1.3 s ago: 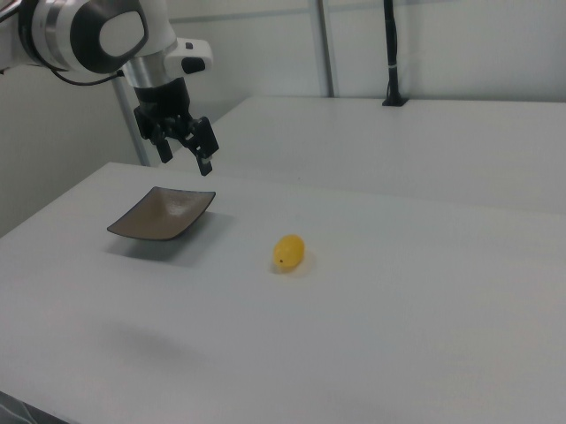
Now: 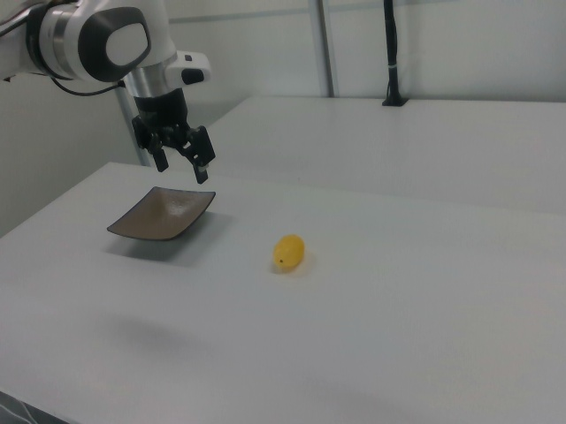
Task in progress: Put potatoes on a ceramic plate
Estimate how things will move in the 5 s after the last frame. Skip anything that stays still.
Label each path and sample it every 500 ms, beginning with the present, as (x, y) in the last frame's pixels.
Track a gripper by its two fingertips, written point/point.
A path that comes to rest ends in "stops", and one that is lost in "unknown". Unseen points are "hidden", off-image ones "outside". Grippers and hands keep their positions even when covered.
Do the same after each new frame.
yellow potato: (288, 252) (288, 252) (288, 252) (288, 252) (288, 252) (288, 252) (288, 252) (289, 252) (291, 253) (283, 237) (269, 213)
gripper: (202, 180)/(166, 170) (217, 177)/(181, 167) (242, 175)/(207, 165) (259, 182)/(226, 172) (281, 196)/(248, 188) (297, 218)/(265, 212) (305, 239)/(272, 234) (310, 253)/(278, 249) (309, 260)/(282, 257) (306, 261)/(285, 258) (302, 235)/(280, 233)

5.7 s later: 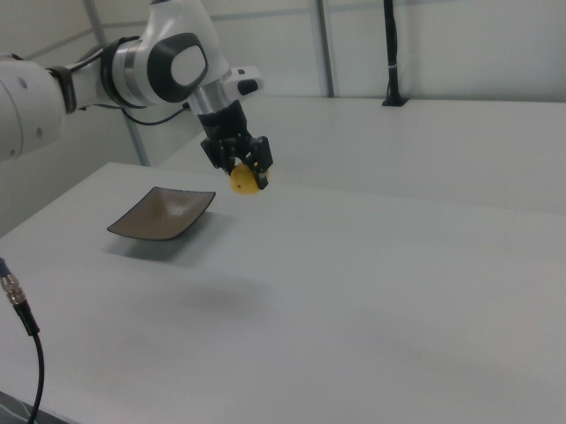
yellow potato: (248, 177) (213, 176) (192, 178) (177, 180) (163, 183) (163, 194) (164, 204) (165, 210) (166, 212) stops
gripper: (265, 187)/(242, 185) (231, 185)/(207, 183) (197, 189)/(175, 186) (173, 193)/(154, 188) (177, 190)/(158, 184) (180, 203)/(161, 197) (177, 215)/(158, 209) (180, 217)/(154, 208) (182, 200)/(154, 191) (182, 177)/(154, 168) (184, 164)/(155, 156)

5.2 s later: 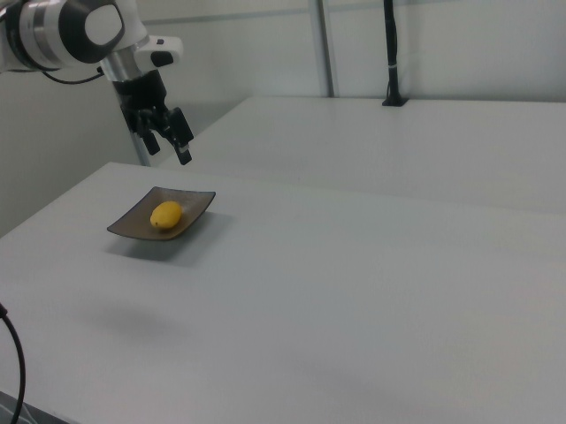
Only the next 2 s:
gripper: (186, 162)/(158, 154) (198, 175)/(167, 164) (203, 178)/(168, 168) (208, 177)/(169, 171) (210, 182)/(171, 175)

